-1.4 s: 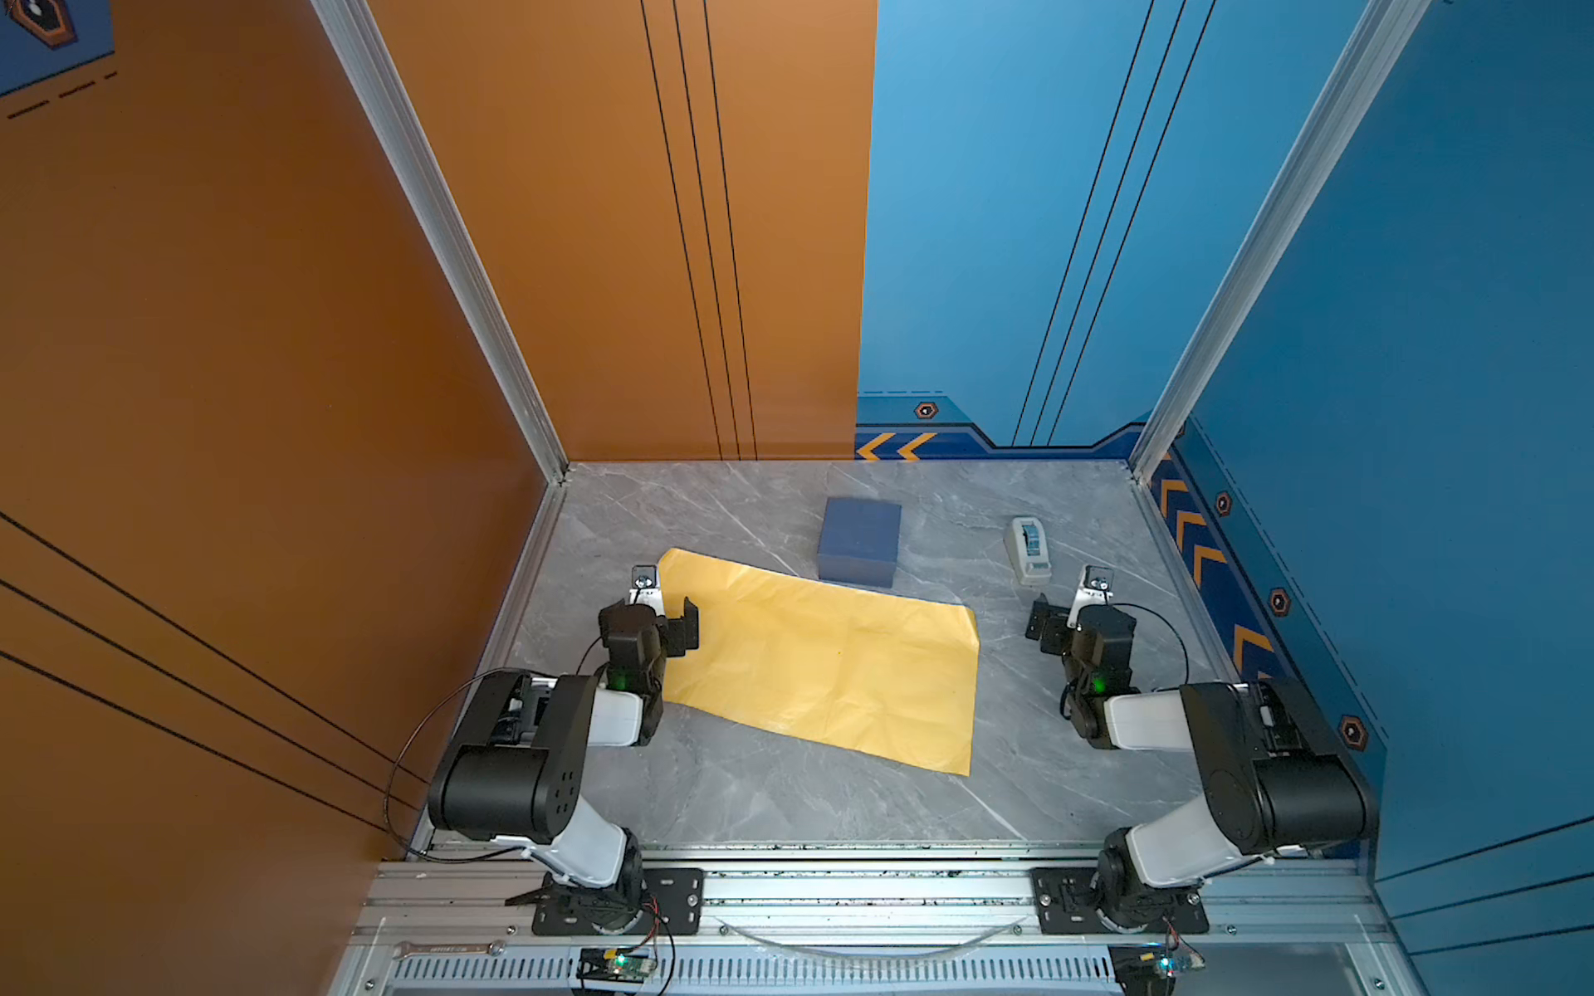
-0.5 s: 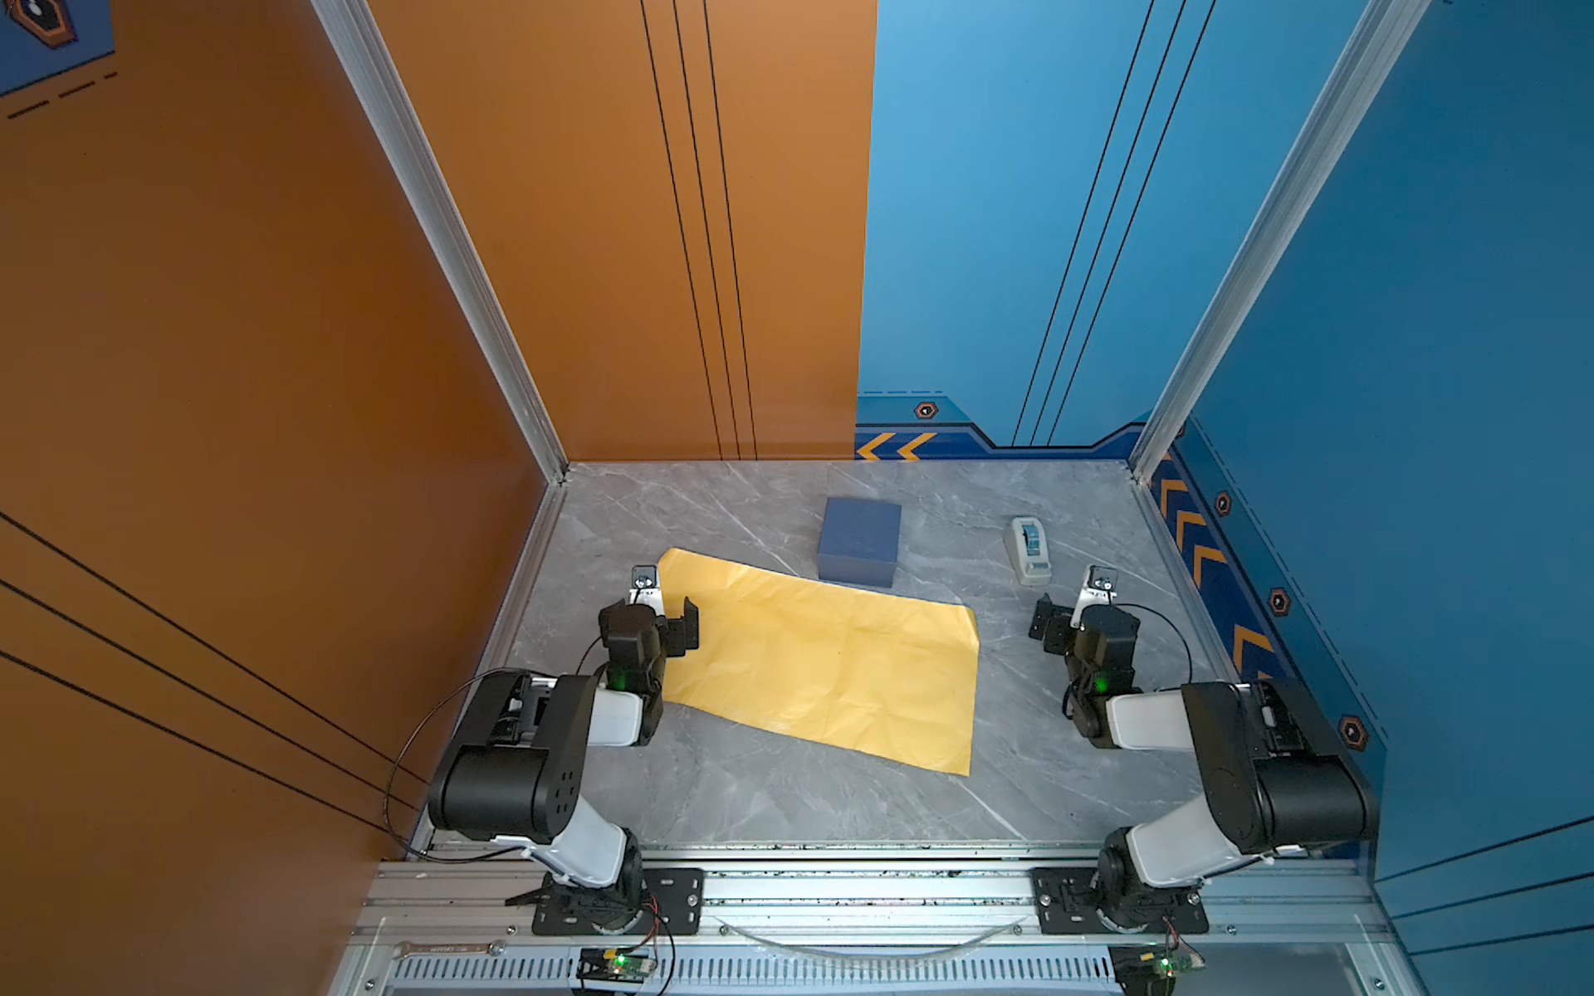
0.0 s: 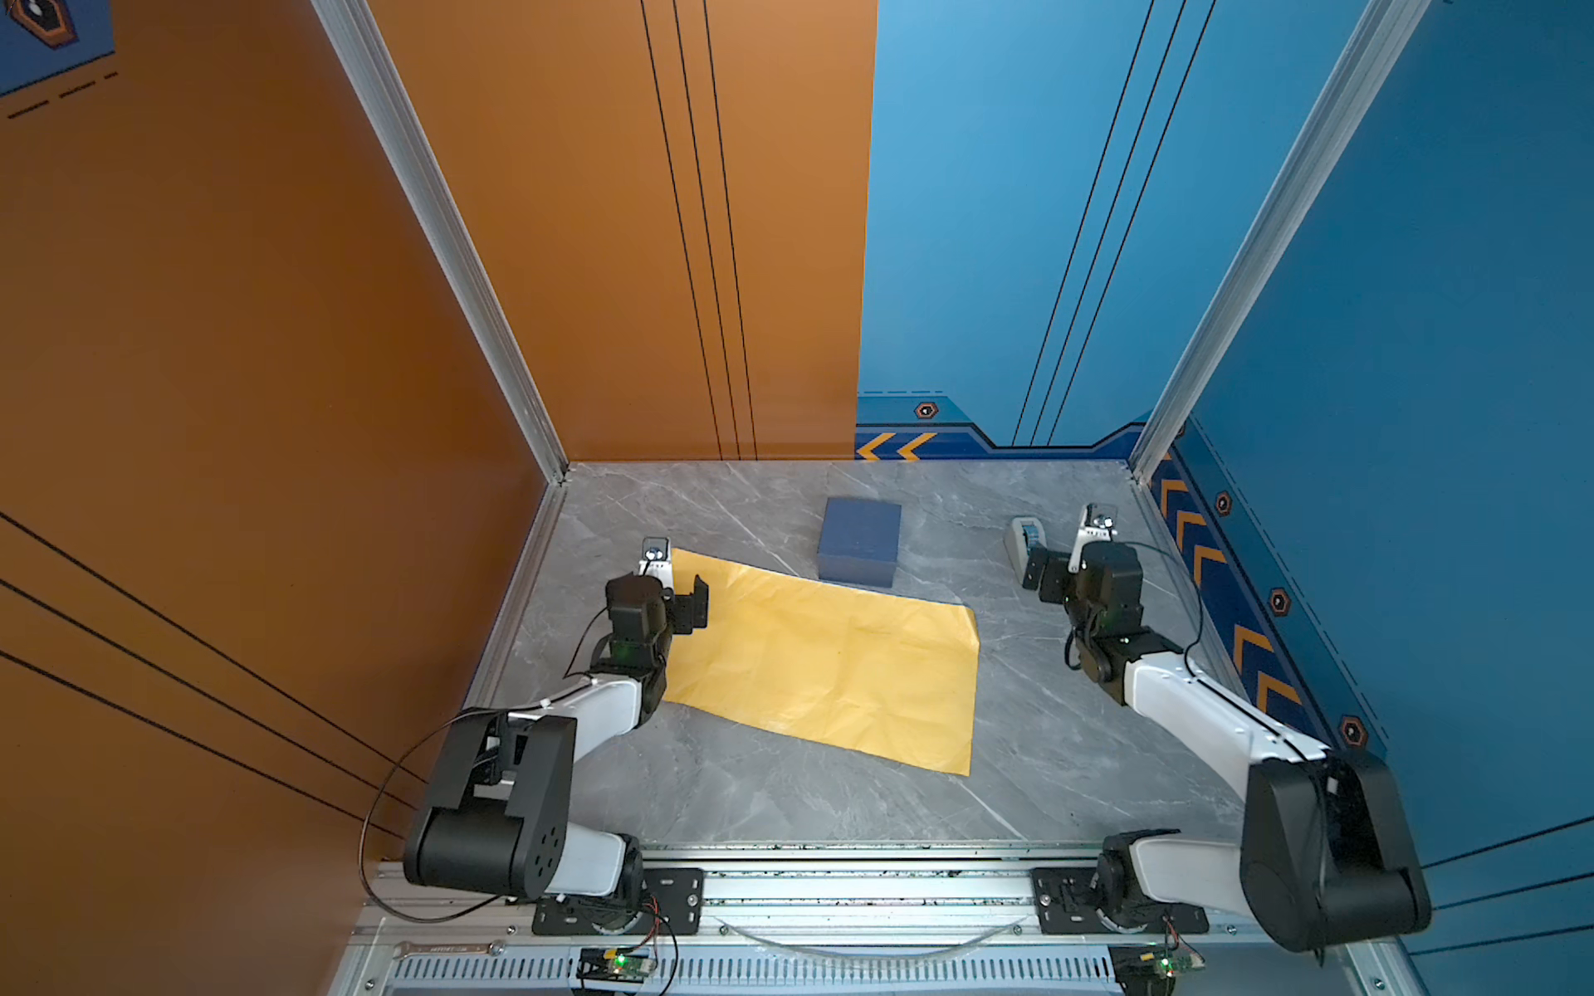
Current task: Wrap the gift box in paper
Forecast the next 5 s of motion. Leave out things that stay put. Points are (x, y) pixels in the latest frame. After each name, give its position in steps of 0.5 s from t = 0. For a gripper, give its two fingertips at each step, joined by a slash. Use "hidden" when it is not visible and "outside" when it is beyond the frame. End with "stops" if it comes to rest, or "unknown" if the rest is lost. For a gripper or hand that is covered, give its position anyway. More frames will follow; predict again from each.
dark blue gift box: (859, 540) (859, 540) (859, 540) (859, 540) (859, 540) (858, 540) (856, 541) (853, 543) (854, 549) (859, 565) (864, 581)
yellow and orange wrapping paper: (819, 657) (821, 657) (823, 657) (828, 659) (844, 666) stops
robot's left gripper: (635, 580)/(695, 583) (643, 557)/(697, 546) (628, 625)/(678, 603) (638, 654)/(687, 632) (701, 563)/(749, 547) (807, 547)/(845, 536) (826, 542)/(853, 533) (825, 542)/(852, 532) (821, 537)/(847, 526) (823, 541)/(848, 530) (827, 568)/(857, 559)
robot's right gripper: (1039, 553)/(1103, 562) (871, 632)/(930, 625) (875, 710)/(930, 718) (928, 674)/(979, 694) (933, 577)/(980, 598) (883, 541)/(916, 563) (870, 538)/(893, 552) (865, 541)/(889, 554) (860, 536)/(885, 549) (860, 540)/(886, 553) (860, 581)/(892, 596)

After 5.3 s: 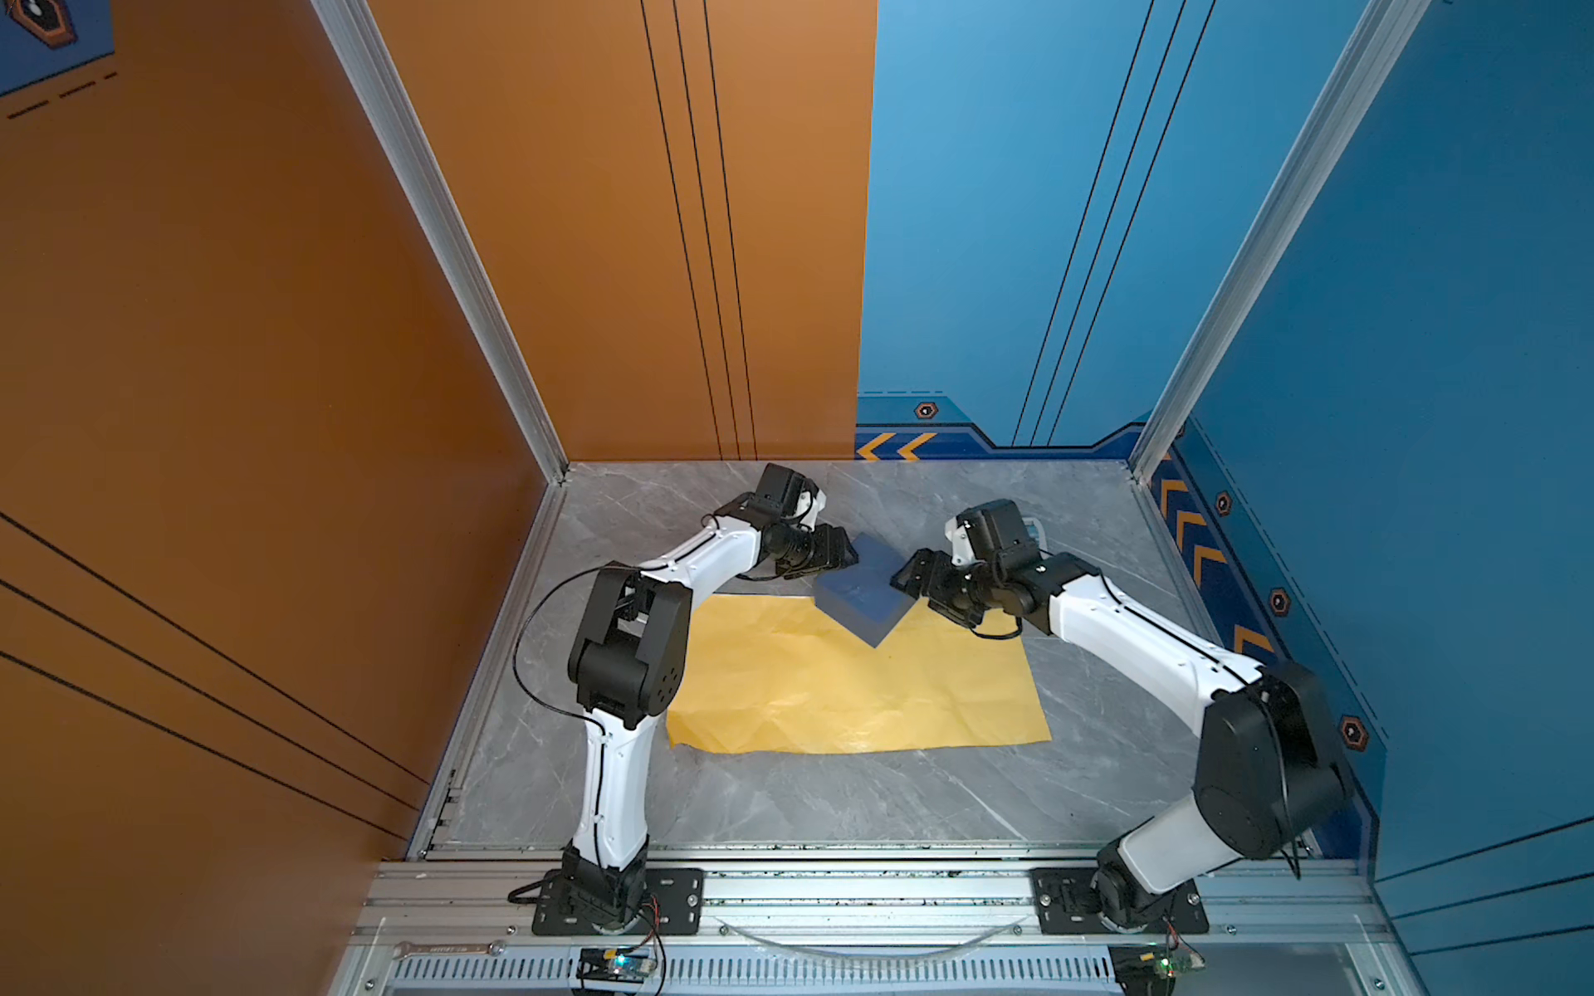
dark blue gift box: (867, 590) (875, 604) (883, 617) (889, 625) (894, 630) (890, 627) (881, 616) (879, 618) (878, 618) (875, 619) (870, 630)
yellow and orange wrapping paper: (852, 670) (856, 678) (861, 686) (863, 696) (864, 704) (860, 698) (850, 680) stops
robot's left gripper: (823, 567)/(856, 560) (855, 552)/(885, 549) (866, 573)/(892, 573) (867, 594)/(891, 598) (794, 636)/(823, 631) (768, 660)/(796, 651) (758, 634)/(784, 626) (783, 577)/(817, 575) (900, 535)/(925, 551) (925, 563)/(941, 585) (924, 593)/(935, 622)
robot's right gripper: (889, 581)/(926, 601) (939, 627)/(950, 635) (953, 644)/(954, 645) (951, 639)/(956, 642) (955, 594)/(986, 617) (926, 614)/(958, 633) (909, 602)/(935, 614) (939, 614)/(965, 629) (948, 634)/(964, 646) stops

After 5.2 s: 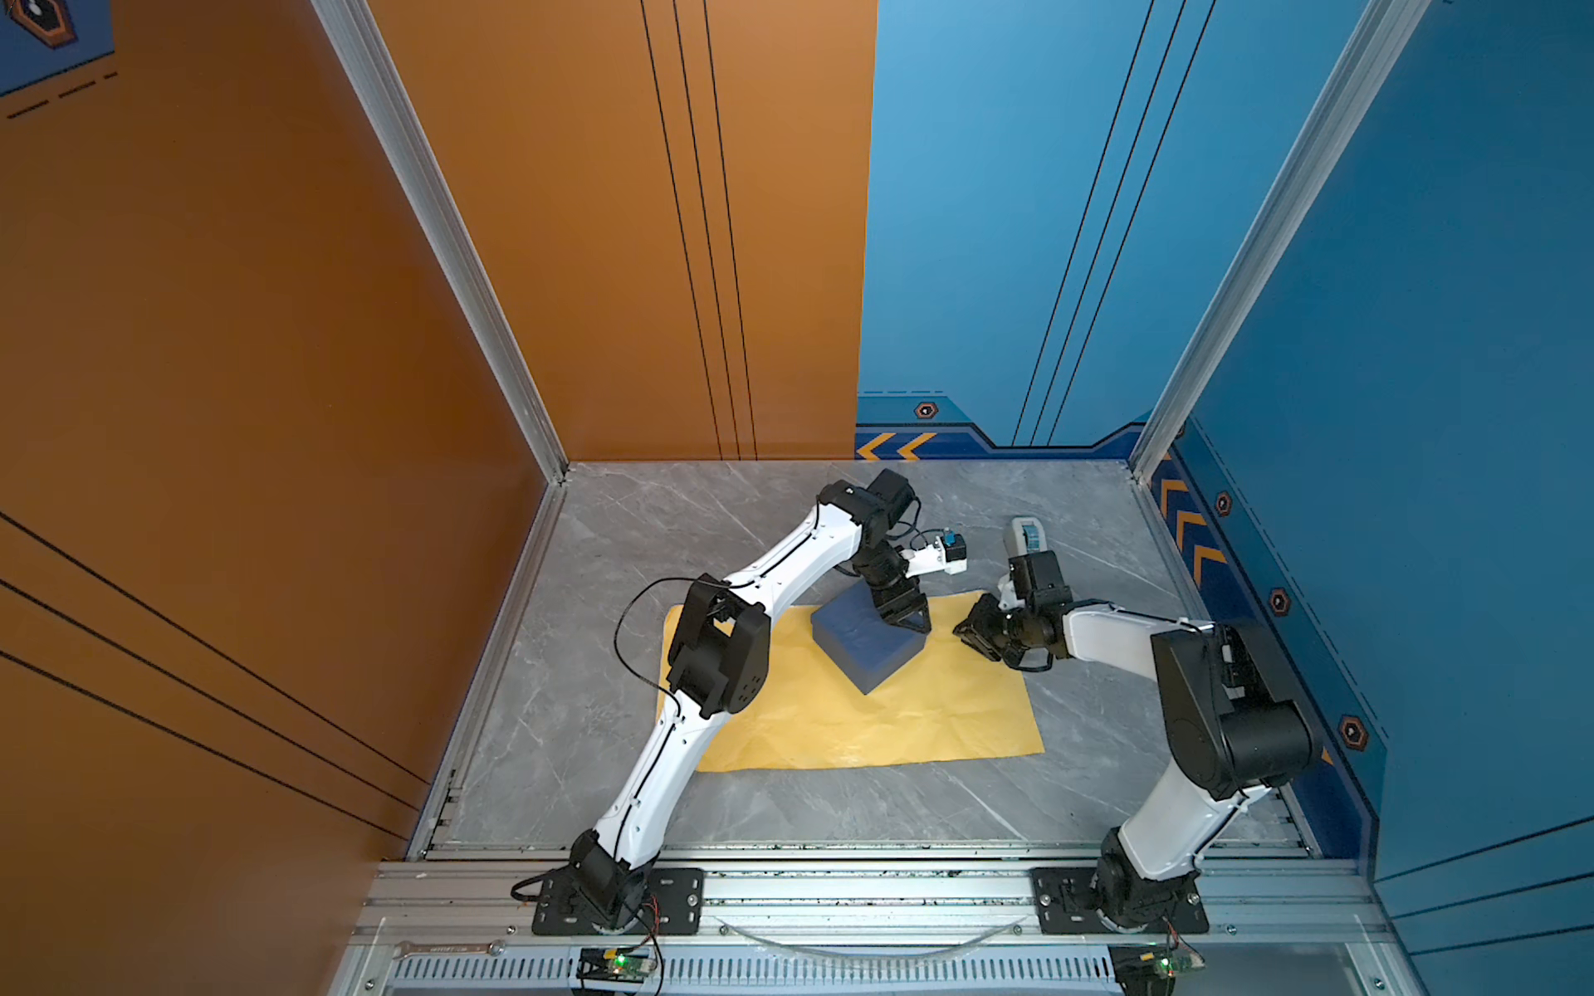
dark blue gift box: (867, 637) (850, 655) (852, 655) (854, 653) (864, 666) (864, 670) (864, 669) (859, 664) (850, 652) stops
robot's left gripper: (919, 602)/(928, 630) (903, 620)/(913, 648) (815, 596)/(844, 607) (807, 633)/(836, 637) (817, 657)/(844, 661) (783, 661)/(811, 658) (721, 679)/(746, 668) (720, 655)/(745, 646) (716, 642)/(742, 635) (741, 626)/(772, 620) (809, 629)/(833, 624)
robot's right gripper: (956, 631)/(965, 639) (951, 621)/(966, 635) (942, 618)/(963, 632) (938, 699)/(951, 709) (934, 691)/(945, 700) (953, 668)/(986, 693) (915, 641)/(950, 658) (896, 639)/(921, 649) (885, 622)/(915, 634) (895, 641)/(927, 659) (881, 645)/(909, 663)

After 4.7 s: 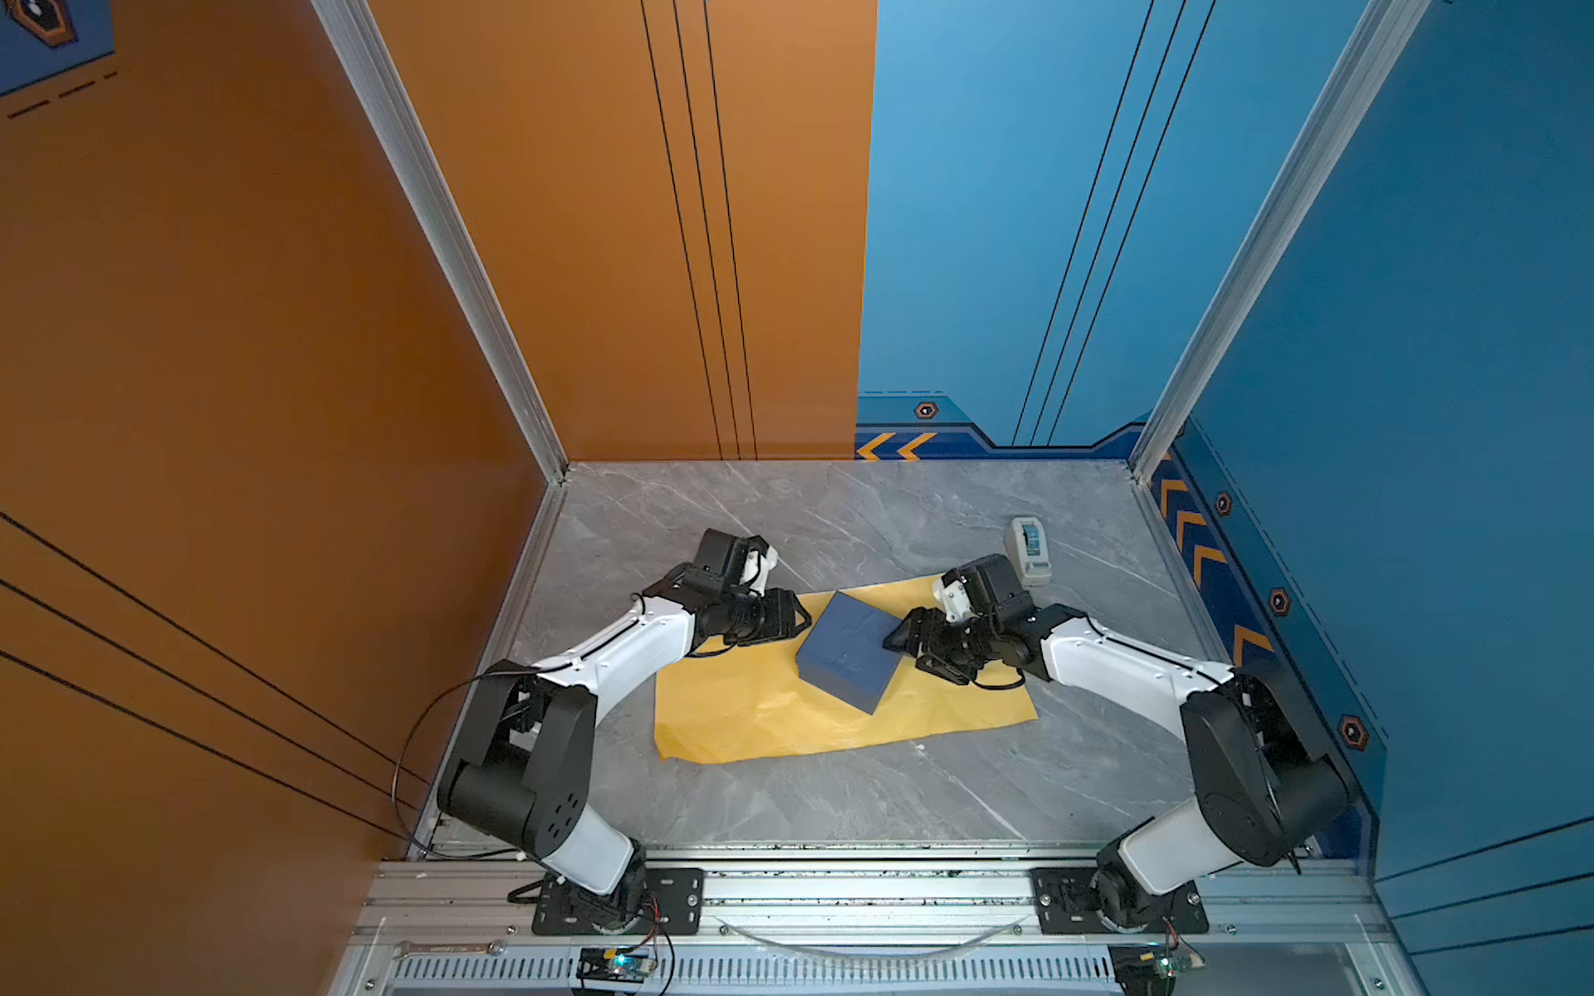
robot's left gripper: (779, 626)/(808, 620) (816, 631)/(838, 626) (815, 634)/(835, 629) (804, 645)/(828, 639) (723, 648)/(747, 638) (711, 669)/(733, 658) (711, 668)/(733, 658) (711, 668)/(733, 658) (709, 663)/(732, 654) (711, 638)/(733, 630) (711, 638)/(734, 629)
robot's right gripper: (885, 644)/(916, 663) (879, 642)/(903, 657) (878, 625)/(899, 637) (868, 616)/(894, 631) (873, 618)/(905, 632) (865, 626)/(891, 636) (861, 625)/(884, 633) (859, 623)/(880, 632) (861, 618)/(890, 630) (979, 603)/(1007, 628) (984, 662)/(1017, 688)

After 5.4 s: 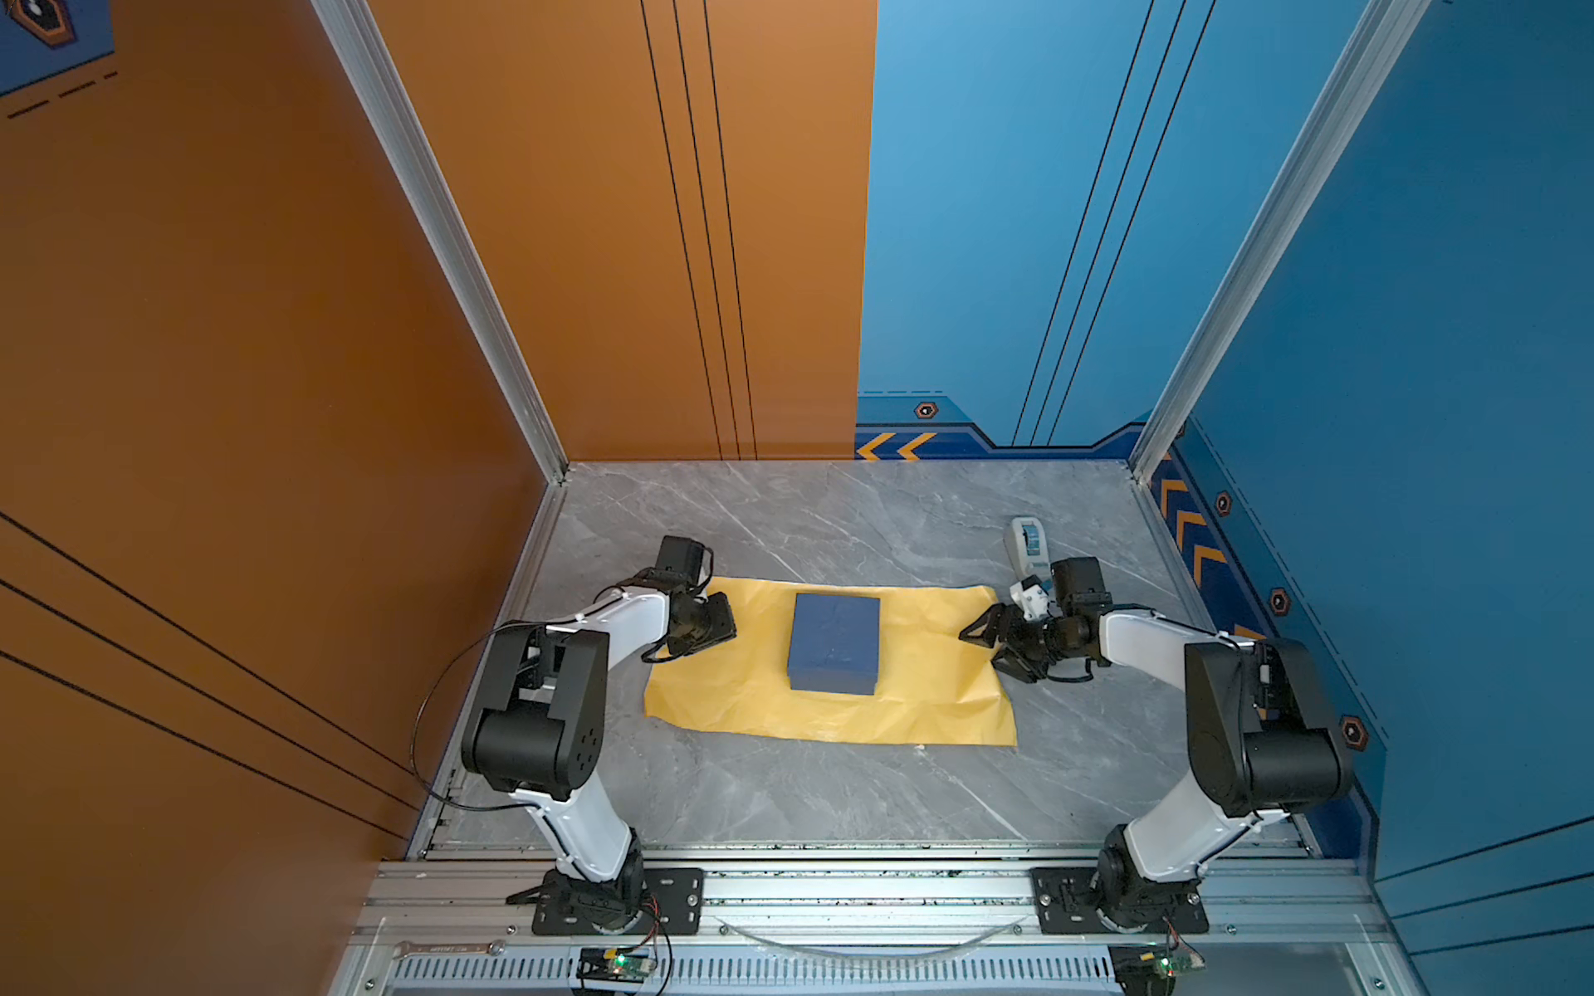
yellow and orange wrapping paper: (834, 662) (834, 660) (834, 660) (839, 652) (818, 648) (804, 650) stops
robot's left gripper: (711, 638)/(734, 629) (711, 638)/(734, 629) (711, 638)/(734, 629) (719, 623)/(746, 613) (790, 610)/(812, 599) (791, 606)/(812, 594) (779, 609)/(799, 596) (782, 605)/(804, 592) (828, 553)/(849, 547) (842, 571)/(848, 570) (849, 573)/(853, 572)
robot's right gripper: (961, 637)/(986, 661) (957, 618)/(979, 639) (981, 649)/(994, 659) (984, 614)/(985, 614) (930, 586)/(931, 587) (878, 592)/(879, 592) (846, 613)/(846, 614) (828, 625)/(849, 629) (827, 625)/(849, 628) (830, 626)/(852, 629) (913, 583)/(943, 598)

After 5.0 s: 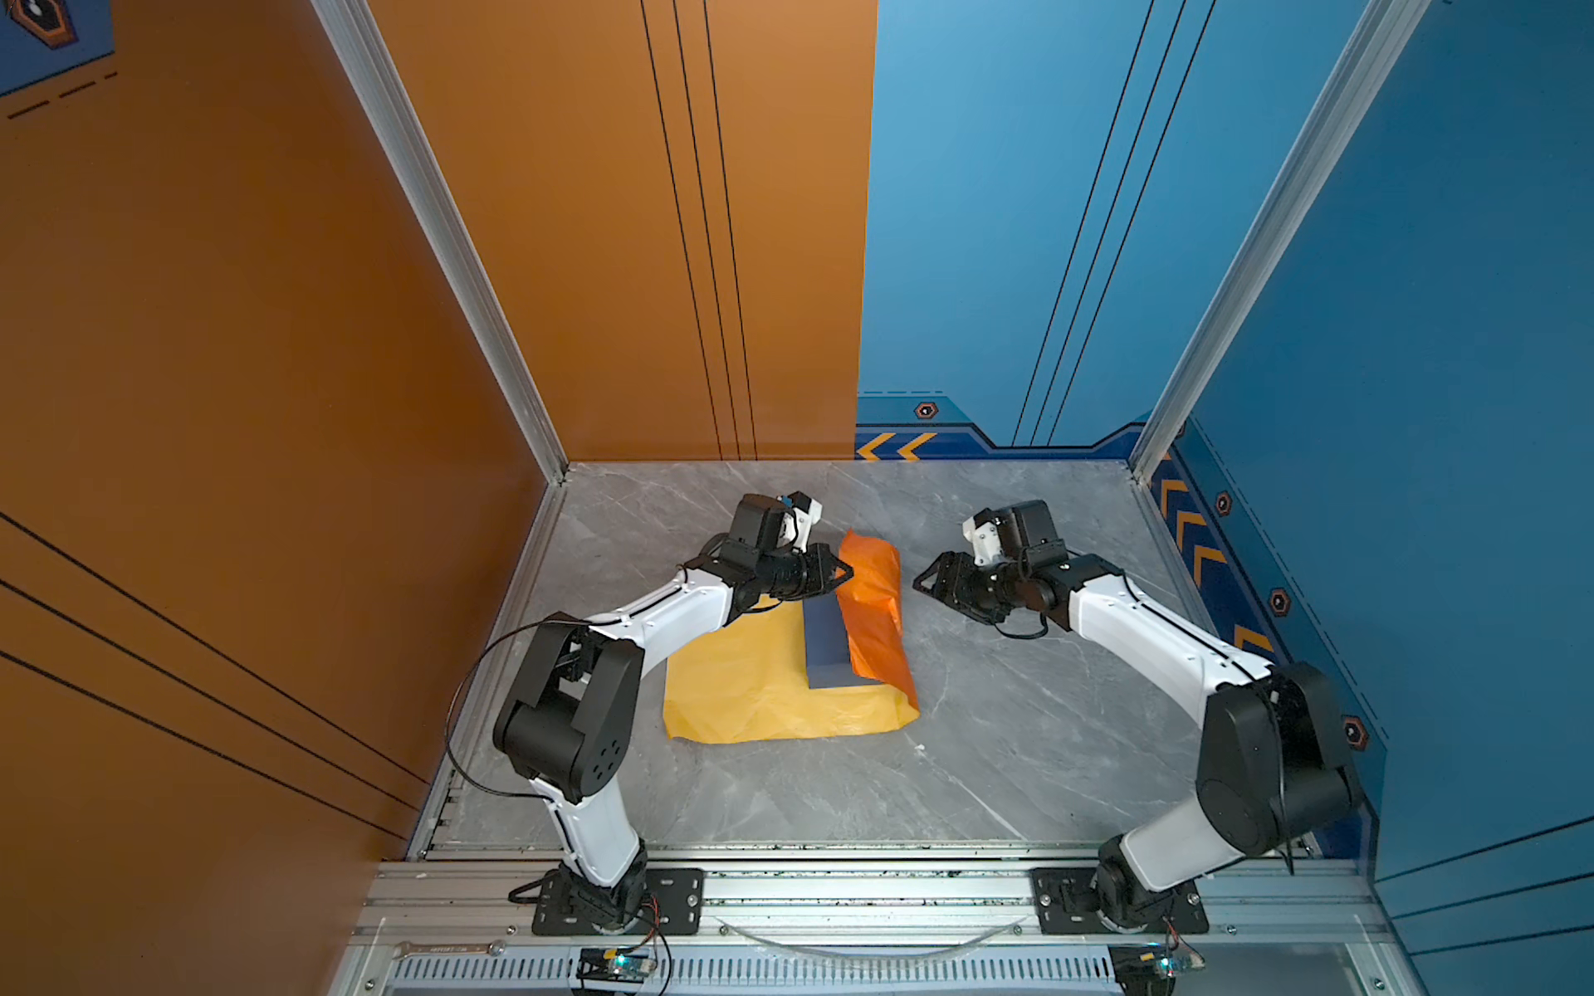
robot's left gripper: (849, 573)/(853, 572) (845, 561)/(865, 555) (797, 600)/(816, 591) (809, 624)/(822, 618) stops
robot's right gripper: (913, 583)/(943, 598) (893, 598)/(921, 617) (891, 592)/(916, 614) (871, 605)/(907, 616) (875, 613)/(920, 625) (869, 603)/(908, 618) (861, 621)/(898, 630) (865, 614)/(902, 624) (898, 604)/(926, 623) (893, 616)/(936, 634) (877, 600)/(923, 615)

